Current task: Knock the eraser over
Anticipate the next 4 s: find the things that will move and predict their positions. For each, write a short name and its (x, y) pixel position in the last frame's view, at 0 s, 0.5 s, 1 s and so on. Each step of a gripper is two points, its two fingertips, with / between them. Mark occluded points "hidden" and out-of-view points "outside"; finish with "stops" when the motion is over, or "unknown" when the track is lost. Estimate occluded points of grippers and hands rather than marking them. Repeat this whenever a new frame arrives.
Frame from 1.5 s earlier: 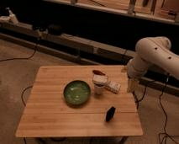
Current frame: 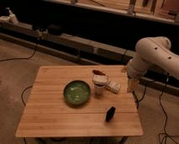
robot's right gripper: (129, 92)/(123, 74) (129, 92)/(123, 74) (130, 92)/(124, 75) (143, 108)/(140, 99) (146, 112)/(142, 103) (135, 123)/(133, 115) (132, 124)/(128, 116) (124, 122)/(120, 115) (117, 120)/(113, 112)

